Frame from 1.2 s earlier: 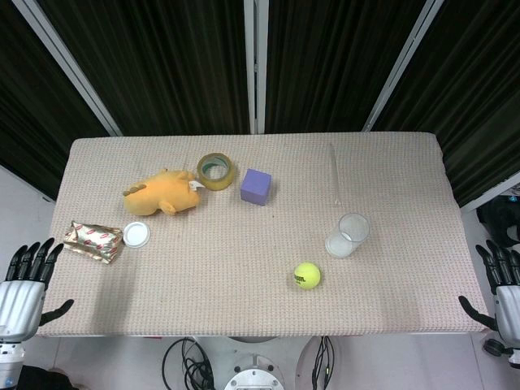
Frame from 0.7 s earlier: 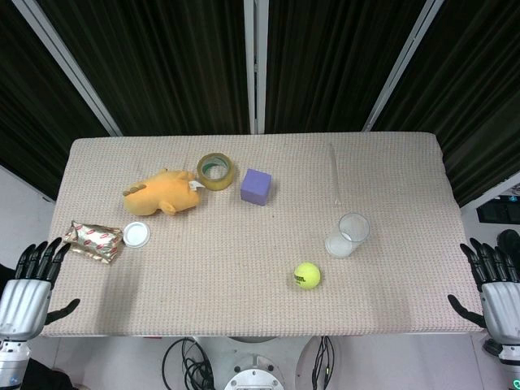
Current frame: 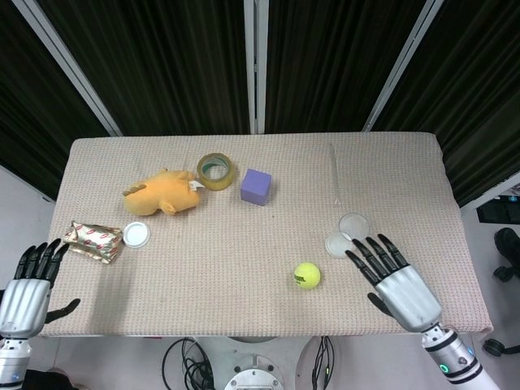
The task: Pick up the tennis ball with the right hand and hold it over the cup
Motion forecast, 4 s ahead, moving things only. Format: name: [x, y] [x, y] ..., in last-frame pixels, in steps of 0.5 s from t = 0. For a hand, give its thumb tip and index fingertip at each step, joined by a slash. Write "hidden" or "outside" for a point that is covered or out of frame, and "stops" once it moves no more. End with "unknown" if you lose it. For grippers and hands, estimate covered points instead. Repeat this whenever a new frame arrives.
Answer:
yellow tennis ball: [307, 275] [307, 275] [307, 275] [307, 277] [307, 279] [318, 257] [344, 221] [354, 219] [354, 223]
left robot hand: [79, 301]/[68, 245] [79, 299]/[67, 242] [76, 301]/[64, 245] [73, 300]/[59, 244] [69, 302]/[55, 245] [69, 303]/[55, 246] [73, 302]/[60, 245] [76, 301]/[65, 245] [76, 301]/[65, 245]
right robot hand: [369, 295]/[346, 252] [331, 301]/[299, 264] [324, 297]/[297, 260] [317, 297]/[294, 266] [311, 293]/[294, 271] [319, 272]/[305, 246] [342, 237]/[333, 208] [352, 233]/[343, 206] [353, 237]/[343, 210]

